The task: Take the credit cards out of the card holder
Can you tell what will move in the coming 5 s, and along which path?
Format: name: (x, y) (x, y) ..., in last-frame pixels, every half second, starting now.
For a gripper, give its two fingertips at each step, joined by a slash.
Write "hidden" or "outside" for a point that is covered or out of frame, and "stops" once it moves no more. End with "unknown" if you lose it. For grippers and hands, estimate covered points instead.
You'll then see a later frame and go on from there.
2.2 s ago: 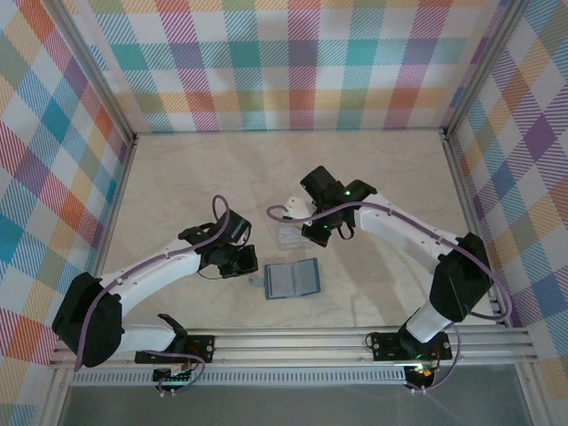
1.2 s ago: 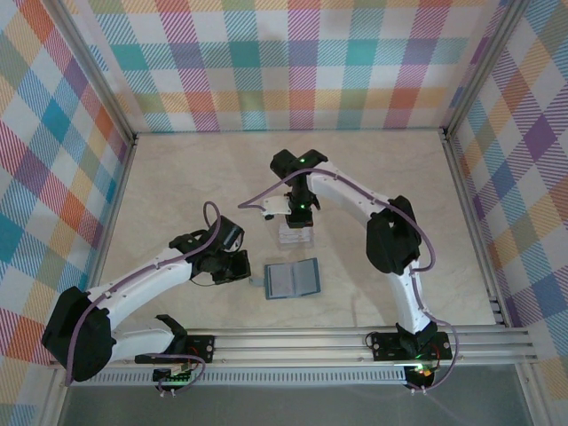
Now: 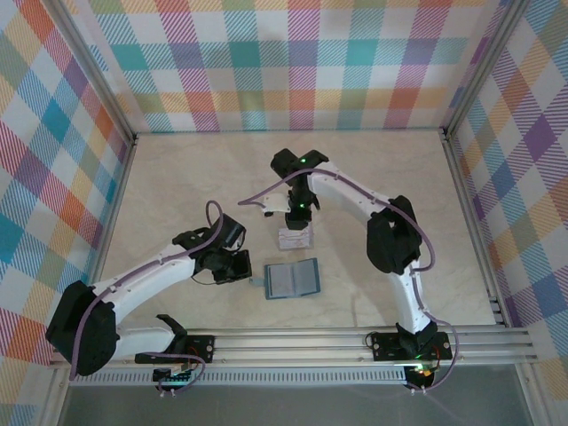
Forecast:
robot's left gripper: (246, 274)/(248, 274) (256, 267)/(257, 267) (264, 274)/(264, 273) (263, 280)/(263, 280) stops
robot's right gripper: (295, 227)/(295, 220) (290, 222)/(295, 214) (288, 231)/(295, 229) (288, 244)/(295, 244) (285, 263)/(292, 264) (279, 277)/(285, 278) (272, 280)/(277, 281) (277, 278)/(288, 279) (281, 278)/(299, 277) (294, 276)/(312, 274) (306, 280)/(325, 277)

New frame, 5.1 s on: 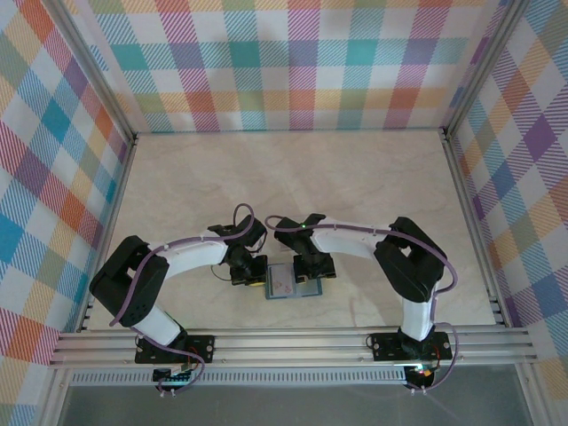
white card with red pattern: (281, 280) (281, 280) (281, 280) (282, 280) (285, 279) (286, 279) (287, 280) (288, 279) (289, 278) (301, 277) (300, 277)
robot's left gripper: (262, 282)/(262, 282) (270, 274)/(270, 274) (274, 275)/(274, 275) (272, 278)/(272, 278) stops
robot's right gripper: (306, 280)/(325, 277) (300, 274)/(318, 272) (290, 273)/(295, 274) (285, 275)/(290, 277) (288, 274)/(295, 276) (291, 274)/(298, 275) (289, 277)/(295, 278) (288, 275)/(290, 276) (295, 273)/(296, 273) (306, 272)/(307, 272) (302, 274)/(306, 274)

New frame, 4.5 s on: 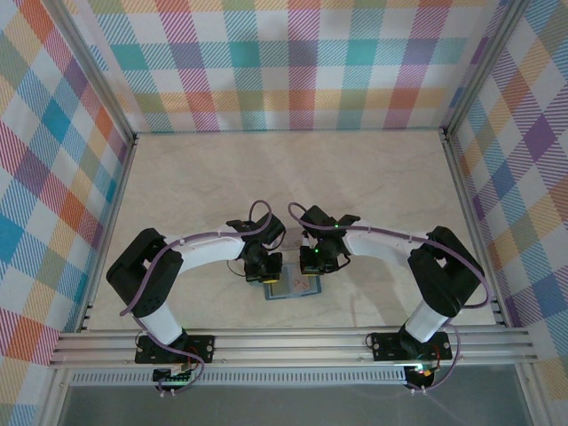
white card with red pattern: (301, 277) (300, 277) (297, 277) (300, 272) (301, 252) (299, 236) stops
robot's left gripper: (274, 280)/(274, 280) (274, 280)/(274, 280) (274, 280)/(274, 280) (269, 276)/(270, 276) (255, 273)/(256, 273) (249, 275)/(250, 275) (246, 277)/(248, 276) (244, 277)/(245, 277) (243, 278)/(244, 277) (250, 277)/(251, 276) (264, 274)/(265, 274)
robot's right gripper: (306, 272)/(307, 272) (302, 274)/(306, 274) (298, 274)/(300, 274) (304, 269)/(305, 269) (301, 248)/(301, 248) (300, 231)/(300, 230) (297, 227)/(296, 226) (297, 233)/(296, 232) (294, 228)/(293, 220) (290, 215)/(294, 205) (290, 238)/(296, 237)

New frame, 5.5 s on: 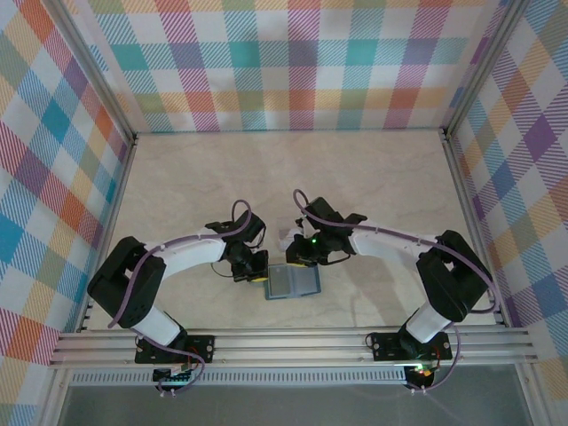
robot's right gripper: (287, 262)/(290, 263) (276, 277)/(280, 278) (274, 279)/(281, 280) (279, 277)/(292, 278) (279, 280)/(298, 279) (283, 280)/(303, 278) (300, 274)/(321, 271) (308, 278)/(327, 275) (299, 271)/(309, 270) (295, 274)/(296, 274) (311, 275)/(312, 275)

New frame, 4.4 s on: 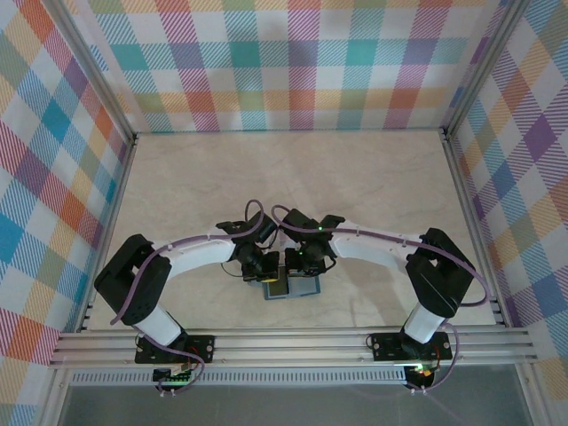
robot's left gripper: (275, 279)/(275, 279) (275, 280)/(275, 280) (274, 280)/(275, 280) (289, 274)/(290, 274) (303, 280)/(303, 280) stops
robot's right gripper: (293, 274)/(295, 274) (310, 274)/(310, 274) (308, 277)/(312, 277) (314, 277)/(326, 277) (324, 281)/(329, 281) (325, 281)/(328, 282) (324, 282)/(327, 282) (324, 282)/(327, 283) (323, 283)/(331, 284) (317, 274)/(319, 275) (317, 276)/(319, 277)

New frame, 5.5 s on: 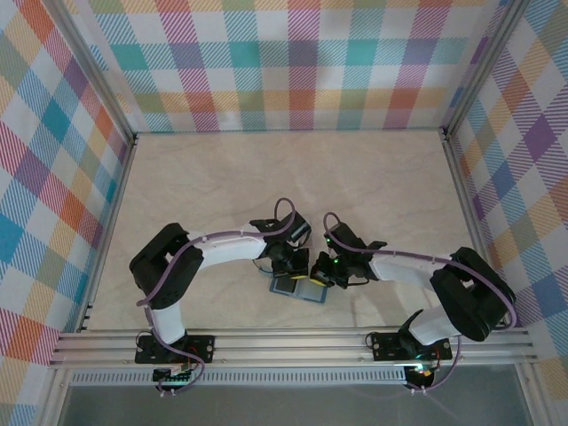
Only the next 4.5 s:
robot's left gripper: (303, 275)/(303, 274) (283, 261)/(283, 261) (266, 273)/(266, 273) (262, 277)/(262, 277) (272, 276)/(273, 275) (272, 275)/(273, 275) (272, 275)/(272, 275) (271, 276)/(271, 276) (277, 279)/(277, 279) (277, 279)/(277, 279)
robot's right gripper: (311, 279)/(312, 279) (301, 273)/(304, 275) (293, 273)/(297, 275) (290, 270)/(294, 272) (290, 274)/(295, 275) (292, 275)/(292, 276) (299, 275)/(301, 275) (293, 276)/(298, 278) (292, 277)/(297, 278) (293, 274)/(294, 274)

